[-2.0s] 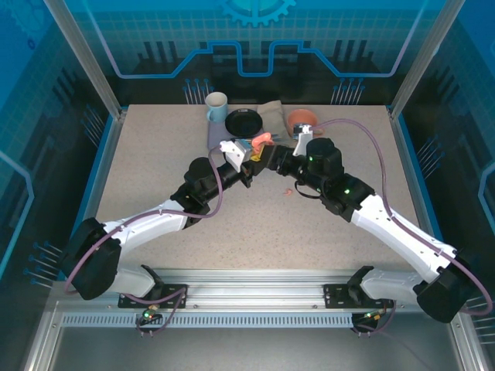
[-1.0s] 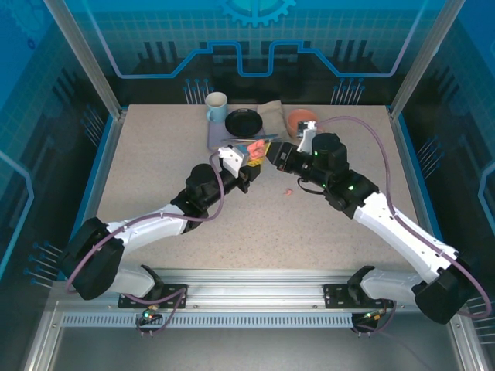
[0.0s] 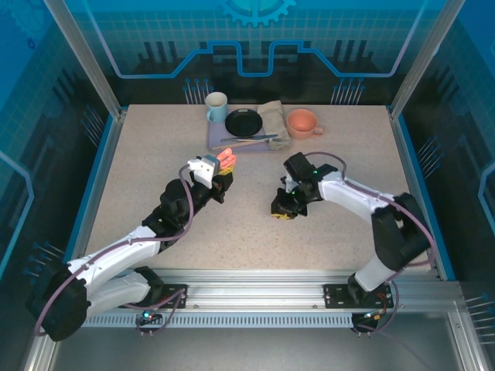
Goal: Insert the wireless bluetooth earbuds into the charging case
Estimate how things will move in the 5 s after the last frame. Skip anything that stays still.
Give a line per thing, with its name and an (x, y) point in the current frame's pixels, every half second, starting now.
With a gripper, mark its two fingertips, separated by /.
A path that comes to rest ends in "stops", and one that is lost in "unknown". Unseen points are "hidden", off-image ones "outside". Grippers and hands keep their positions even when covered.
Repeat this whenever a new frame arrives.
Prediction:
first pink earbud: hidden (269, 213) (273, 209) (273, 209) (273, 209) (272, 209) hidden hidden (286, 213) (283, 219) (282, 218)
robot's right gripper: (273, 215)/(277, 216) (266, 211)/(274, 213) (262, 209)/(279, 212) (264, 210)/(280, 210) (265, 209)/(276, 209) (267, 208)/(275, 208) (274, 207)/(278, 207) (274, 185)/(279, 185) (282, 212)/(286, 213) (275, 215)/(289, 218) (271, 211)/(286, 208)

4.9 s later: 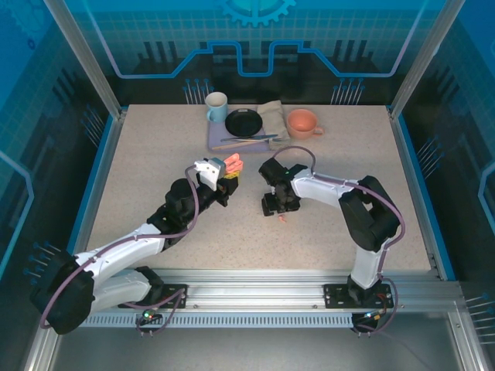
pink charging case: (234, 163) (233, 163) (233, 162) (233, 163) (233, 163) (238, 166) (249, 166) (253, 159) stops
robot's left gripper: (232, 169)/(237, 172) (232, 168)/(237, 171) (232, 168)/(237, 171) (232, 168)/(237, 171) (232, 168)/(237, 171) (237, 173)/(242, 177) (250, 169)/(255, 172) (256, 162)/(260, 166) (256, 162)/(260, 166) (256, 163)/(260, 167) (256, 167)/(260, 170)
robot's right gripper: (270, 212)/(285, 209) (276, 215)/(288, 211) (277, 220)/(287, 216) (277, 220)/(285, 216) (279, 216)/(283, 215) (275, 170)/(280, 170) (261, 149)/(265, 151) (252, 149)/(256, 152) (251, 154)/(255, 156) (253, 159)/(256, 161) (252, 162)/(257, 164)

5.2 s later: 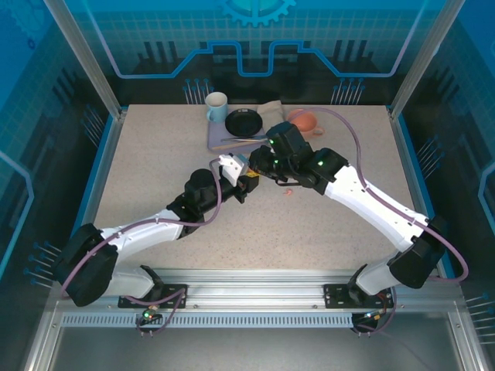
first pink earbud: hidden hidden hidden hidden (256, 161) hidden hidden hidden hidden (262, 170) (256, 167)
robot's right gripper: (253, 162)/(258, 164) (248, 160)/(259, 164) (247, 154)/(265, 160) (245, 158)/(263, 164) (268, 150)/(282, 158) (249, 161)/(262, 168) (242, 161)/(254, 168) (237, 156)/(250, 163) (237, 152)/(251, 158) (242, 152)/(255, 158) (290, 140)/(304, 148)

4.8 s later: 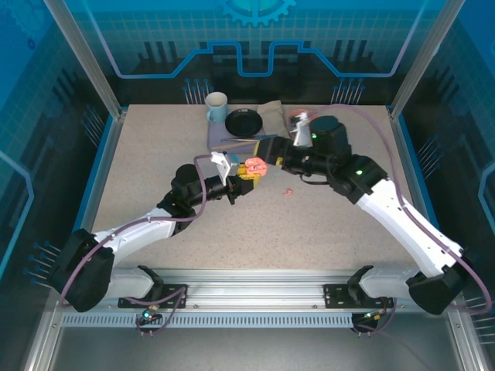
pink charging case: (256, 167) (244, 166) (241, 165) (240, 165) (240, 166) (241, 165) (243, 163) stops
first pink earbud: (261, 168) (249, 167) (245, 166) (245, 166) (245, 167) (246, 166) (248, 164) stops
robot's left gripper: (256, 170)/(259, 175) (242, 171)/(246, 175) (240, 169)/(244, 174) (240, 170)/(243, 174) (240, 170)/(244, 174) (241, 170)/(244, 174) (243, 168)/(247, 172) stops
robot's right gripper: (256, 149)/(269, 156) (294, 170)/(309, 177) (282, 184)/(297, 187) (288, 196)/(303, 198) (284, 193)/(301, 195) (278, 177)/(295, 179) (272, 182)/(289, 184) (275, 186)/(291, 187) (278, 188)/(294, 188) (285, 180)/(301, 182) (284, 188)/(300, 191)

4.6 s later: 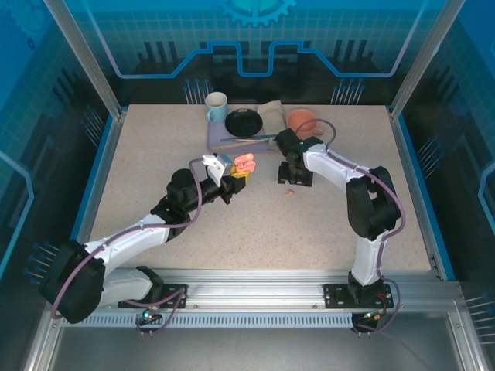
robot's right gripper: (286, 181)/(302, 183) (283, 190)/(299, 192) (285, 193)/(301, 195) (288, 196)/(304, 198) (282, 187)/(298, 189) (284, 191)/(299, 193) (284, 191)/(299, 193) (287, 191)/(297, 192) (289, 191)/(295, 192) (293, 189)/(298, 190) (300, 167)/(305, 169)

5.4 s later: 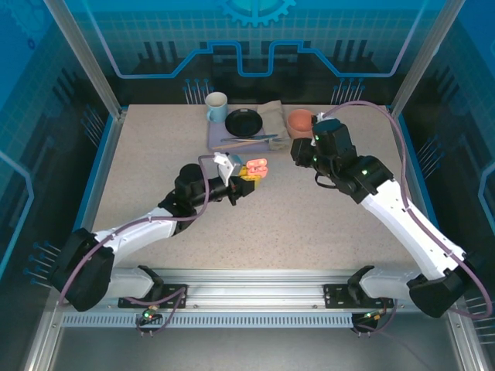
pink charging case: (257, 168) (264, 161) (264, 160) (263, 159) (263, 159) (262, 156) (260, 152) (263, 156) (265, 160) stops
first pink earbud: (261, 169) (268, 162) (268, 161) hidden hidden hidden hidden hidden (270, 161) hidden hidden
robot's left gripper: (256, 172)/(259, 177) (264, 165)/(267, 170) (264, 164)/(267, 169) (264, 164)/(267, 168) (263, 164)/(266, 168) (263, 162)/(266, 166) (262, 158)/(265, 163) (264, 160)/(267, 164) (265, 165)/(268, 170) stops
robot's right gripper: (297, 145)/(303, 146) (277, 146)/(283, 145) (272, 150)/(278, 149) (270, 153)/(276, 152) (269, 155)/(273, 153) (265, 157)/(270, 154) (257, 147)/(273, 143) (272, 134)/(289, 135) (260, 144)/(279, 141) (262, 168)/(284, 155) (261, 168)/(284, 155)

